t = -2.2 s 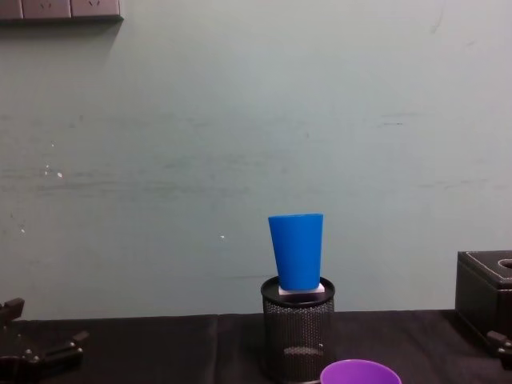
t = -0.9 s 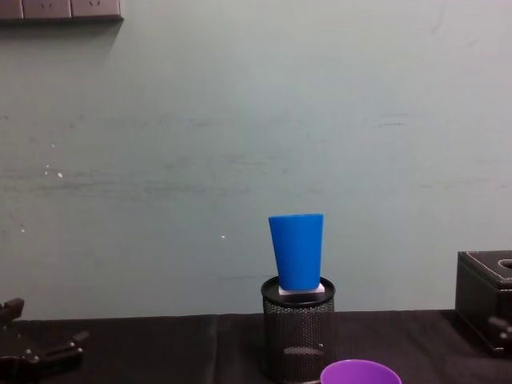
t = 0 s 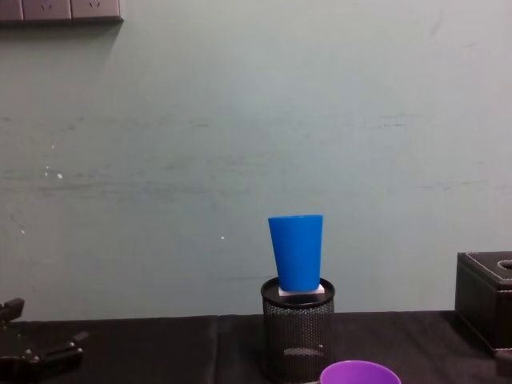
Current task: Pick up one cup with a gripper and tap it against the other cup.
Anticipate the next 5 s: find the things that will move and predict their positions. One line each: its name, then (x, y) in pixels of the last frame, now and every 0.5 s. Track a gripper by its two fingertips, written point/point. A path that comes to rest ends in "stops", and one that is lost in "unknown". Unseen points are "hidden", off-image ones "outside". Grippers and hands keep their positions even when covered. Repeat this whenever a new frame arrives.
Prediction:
purple plastic cup: (360, 376) (360, 376) (360, 376) (361, 376) (361, 376) (359, 376) (357, 376) (352, 370) (339, 323) (329, 279) (327, 269)
robot's right gripper: outside/(501, 359) outside/(435, 382) outside/(398, 379) outside/(384, 374) outside/(374, 365) outside/(362, 370) outside/(362, 372) outside/(355, 375) (293, 309)/(332, 289) (282, 241)/(323, 229) (282, 242)/(323, 229)

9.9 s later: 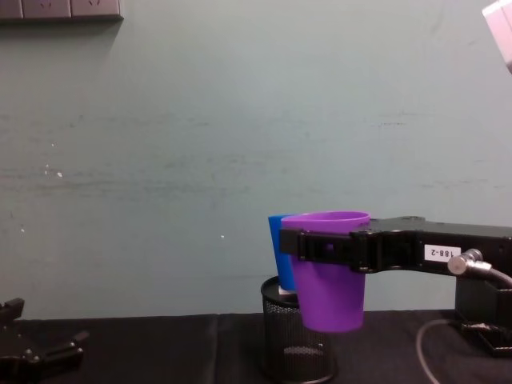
purple plastic cup: (327, 270) (327, 270) (327, 270) (327, 271) (326, 277) (318, 266) (312, 252) (308, 243) (308, 238) (309, 232) (310, 227)
robot's right gripper: (282, 242)/(323, 230) (282, 242)/(323, 230) (282, 242)/(323, 230) (282, 242)/(323, 230) (282, 251)/(323, 238) (281, 240)/(320, 235) (278, 227)/(317, 224) (274, 219)/(313, 214) (274, 217)/(314, 210) (278, 212)/(317, 204) (277, 207)/(317, 199)

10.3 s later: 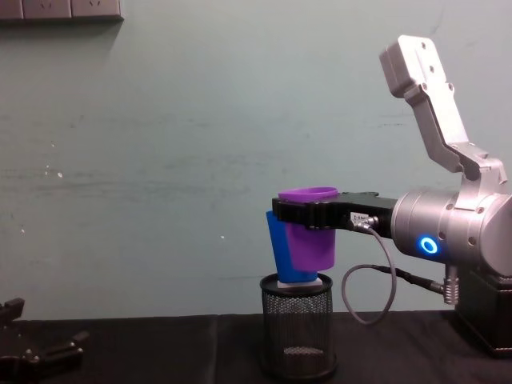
purple plastic cup: (310, 227) (310, 227) (310, 227) (310, 227) (310, 227) (310, 227) (310, 227) (310, 227) (310, 227) (311, 231) (327, 255)
robot's right gripper: (277, 207)/(316, 200) (277, 207)/(316, 200) (277, 207)/(316, 200) (277, 207)/(316, 200) (277, 207)/(316, 200) (277, 207)/(316, 200) (277, 207)/(316, 200) (277, 207)/(316, 200) (277, 207)/(316, 200) (278, 210)/(317, 202) (290, 232)/(331, 222)

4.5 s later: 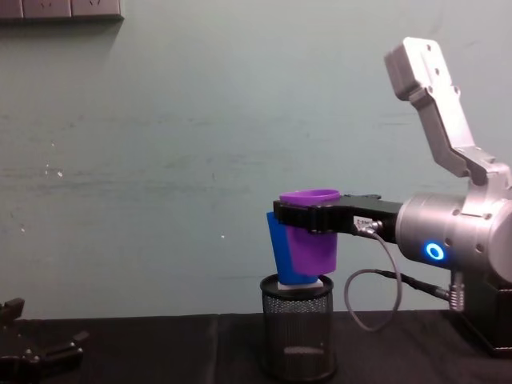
purple plastic cup: (311, 231) (327, 255) (340, 323) (341, 353) (342, 372) (343, 373) stops
robot's right gripper: (278, 210)/(317, 202) (290, 232)/(331, 222) (297, 295)/(341, 279) (299, 374)/(343, 352) outside/(344, 368) outside/(344, 367) outside/(353, 365) (296, 338)/(357, 313) (386, 270)/(453, 263) (435, 306)/(507, 303) (431, 308)/(503, 305)

